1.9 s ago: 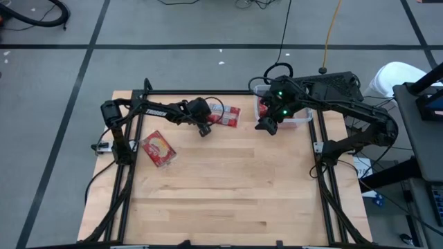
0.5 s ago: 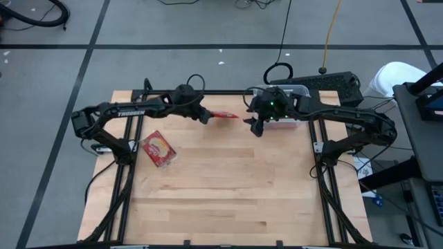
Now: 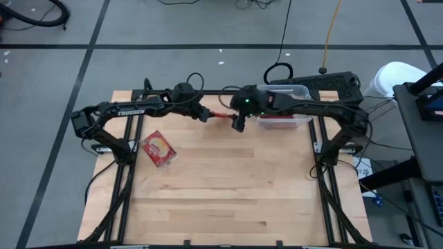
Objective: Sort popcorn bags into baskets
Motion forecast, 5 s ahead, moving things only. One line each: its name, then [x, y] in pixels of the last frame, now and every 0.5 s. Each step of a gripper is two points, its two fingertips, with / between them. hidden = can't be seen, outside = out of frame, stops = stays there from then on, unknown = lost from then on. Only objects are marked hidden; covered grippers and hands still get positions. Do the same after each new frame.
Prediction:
red popcorn bag: [221, 115] [221, 116] [221, 117] [224, 121] [230, 128] [236, 134] [236, 133] [235, 111] [232, 90] [230, 77] [230, 77]
robot's left gripper: [213, 115]/[213, 115] [215, 114]/[215, 114] [216, 114]/[216, 114] [217, 113]/[218, 114] [210, 101]/[214, 109] [220, 117]/[222, 126] [228, 125]/[228, 128] [227, 110]/[227, 110] [218, 80]/[218, 80] stops
robot's right gripper: [229, 115]/[232, 106] [225, 125]/[226, 116] [219, 119]/[220, 114] [223, 115]/[223, 114] [236, 122]/[236, 121] [239, 131]/[239, 131] [238, 130]/[238, 130] [247, 115]/[248, 111] [252, 100]/[253, 97] [255, 77]/[255, 75] [253, 77]/[253, 75]

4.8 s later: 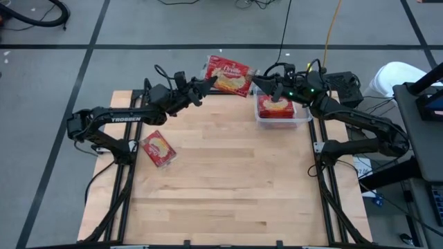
red popcorn bag: [230, 76] [231, 80] [232, 81] [247, 81] [265, 83] [273, 83] [272, 80] [274, 83] [280, 93] [278, 99] [277, 102]
robot's left gripper: [217, 77]/[217, 77] [218, 80]/[218, 80] [219, 82]/[219, 83] [216, 83]/[220, 87] [213, 99]/[218, 102] [213, 102]/[217, 104] [214, 103]/[217, 105] [214, 102]/[217, 104] [216, 107]/[219, 110] [216, 107]/[219, 110] [215, 111]/[218, 113]
robot's right gripper: [253, 78]/[253, 76] [250, 78]/[249, 75] [246, 77]/[246, 77] [258, 76]/[258, 76] [276, 76]/[276, 76] [288, 81]/[288, 82] [284, 72]/[284, 72] [284, 74]/[284, 74] [284, 83]/[285, 83] [283, 87]/[286, 87] [282, 73]/[288, 74]

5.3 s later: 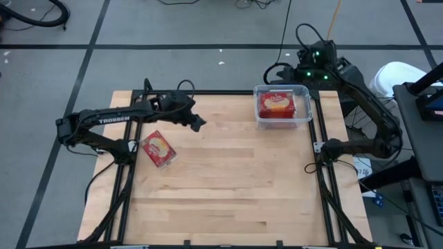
red popcorn bag: [159, 149] [159, 149] [159, 149] [159, 149] [159, 149] [172, 148] [171, 148] [174, 147] [177, 146] [185, 143] [188, 142]
robot's left gripper: [203, 119]/[207, 122] [163, 138]/[169, 141] [163, 144]/[169, 147] [156, 153]/[163, 155] [160, 158]/[166, 160] [183, 152]/[188, 154] [195, 147]/[198, 150] [157, 148]/[162, 153] [161, 152]/[165, 156] [177, 150]/[181, 154] [168, 141]/[174, 143]
robot's right gripper: [278, 73]/[283, 73] [270, 86]/[274, 83] [273, 103]/[275, 100] [269, 113]/[270, 108] [266, 108]/[267, 103] [261, 106]/[263, 103] [251, 106]/[255, 103] [246, 120]/[250, 117] [243, 123]/[247, 120] [240, 123]/[244, 120] [241, 126]/[246, 123]

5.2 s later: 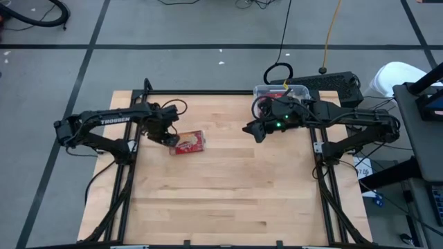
red popcorn bag: [188, 142] [188, 142] [190, 141] [196, 131] [199, 124] [203, 136] [204, 146] [206, 145] [213, 138] [219, 127] [222, 100]
robot's left gripper: [161, 143]/[168, 146] [162, 150]/[171, 154] [169, 155]/[173, 156] [183, 139]/[183, 140] [196, 127]/[196, 127] [200, 142]/[200, 142] [200, 158]/[200, 158] [196, 152]/[196, 152] [196, 143]/[196, 144] [194, 127]/[195, 132] [192, 103]/[198, 114]
robot's right gripper: [243, 129]/[247, 125] [244, 130]/[247, 124] [244, 130]/[247, 124] [237, 119]/[241, 115] [221, 118]/[225, 114] [214, 124]/[217, 116] [202, 133]/[199, 126] [200, 145]/[195, 139] [202, 141]/[200, 138] [209, 131]/[209, 131] [220, 103]/[220, 102]

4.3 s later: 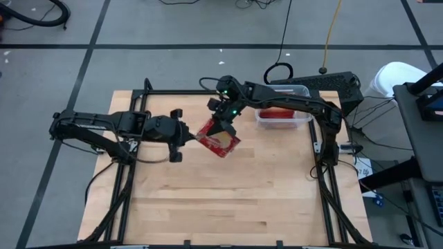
red popcorn bag: [218, 138] [221, 111] [224, 84] [224, 72] [226, 58] [219, 58] [214, 72] [215, 101] [222, 99] [230, 97] [239, 93]
robot's left gripper: [196, 137]/[196, 138] [187, 110]/[194, 122] [204, 96]/[208, 106] [215, 84]/[218, 94] [221, 74]/[221, 81] [217, 66]/[217, 67] [197, 82]/[197, 83] [200, 103]/[200, 104] [199, 101]/[199, 101] [211, 106]/[211, 106] [226, 97]/[226, 98]
robot's right gripper: [207, 136]/[207, 135] [217, 118]/[217, 117] [221, 75]/[221, 75] [225, 59]/[225, 59] [234, 43]/[234, 43] [235, 41]/[235, 40] [247, 65]/[251, 61] [235, 97]/[238, 92] [240, 107]/[243, 101] [240, 107]/[244, 101] [250, 99]/[252, 95]

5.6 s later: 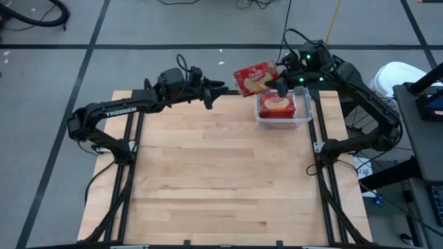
red popcorn bag: [256, 78] [273, 83] [282, 80] [277, 89] [275, 94] [276, 98] stops
robot's left gripper: [225, 84]/[228, 88] [211, 95]/[215, 100] [197, 102]/[199, 106] [193, 104]/[195, 108] [193, 101]/[194, 104] [192, 98]/[194, 101] [192, 97]/[194, 101] [192, 98]/[194, 102] [193, 102]/[195, 106] stops
robot's right gripper: [264, 84]/[265, 83] [280, 89]/[280, 89] [290, 86]/[291, 86] [279, 93]/[279, 93] [281, 96]/[282, 96] [284, 95]/[290, 97] [281, 89]/[287, 90] [284, 102]/[287, 103] [281, 87]/[283, 87] [288, 90]/[288, 88] [298, 95]/[298, 95]

